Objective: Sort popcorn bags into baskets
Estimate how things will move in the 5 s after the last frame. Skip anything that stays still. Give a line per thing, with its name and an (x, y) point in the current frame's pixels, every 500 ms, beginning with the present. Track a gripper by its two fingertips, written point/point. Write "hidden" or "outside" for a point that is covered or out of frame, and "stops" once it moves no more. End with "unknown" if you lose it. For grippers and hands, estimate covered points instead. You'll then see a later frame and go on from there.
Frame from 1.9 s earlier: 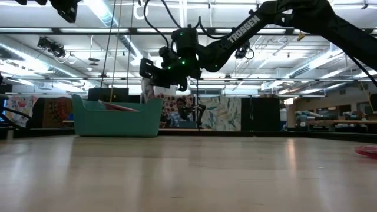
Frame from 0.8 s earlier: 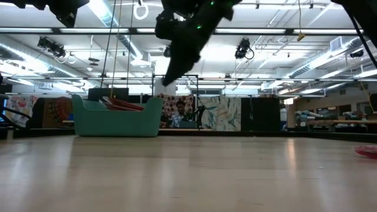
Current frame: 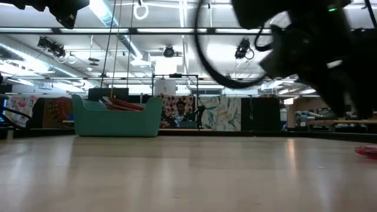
red and white popcorn bag: (372, 152) (372, 152) (372, 152) (334, 135) (287, 113) (212, 88) (173, 66) (142, 50) (131, 63) (128, 94) (124, 102)
robot's left gripper: (90, 3)/outside (90, 3)/outside (90, 5)/outside (90, 6)/outside (96, 15)/(86, 3) (99, 7)/outside outside outside outside outside outside
robot's right gripper: (373, 118)/(348, 116) outside outside outside outside (226, 87)/(226, 86) (161, 66)/(161, 66) (147, 40)/(147, 41) (126, 59)/(127, 59) (127, 93)/(130, 93) (133, 75)/(139, 74)

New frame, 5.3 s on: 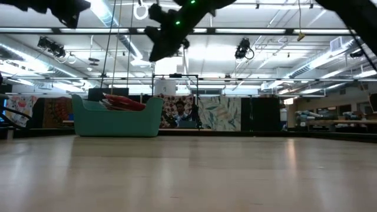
robot's left gripper: (91, 4)/outside (96, 34)/(86, 23) (94, 33)/(85, 24) (93, 40)/(85, 31) (92, 47)/(84, 39) (91, 52)/(83, 44) (96, 45)/(91, 42) stops
robot's right gripper: (150, 61)/(154, 61) (194, 60)/(197, 61) (238, 63)/(240, 65) (266, 53)/(265, 55) (286, 43)/(284, 45) stops

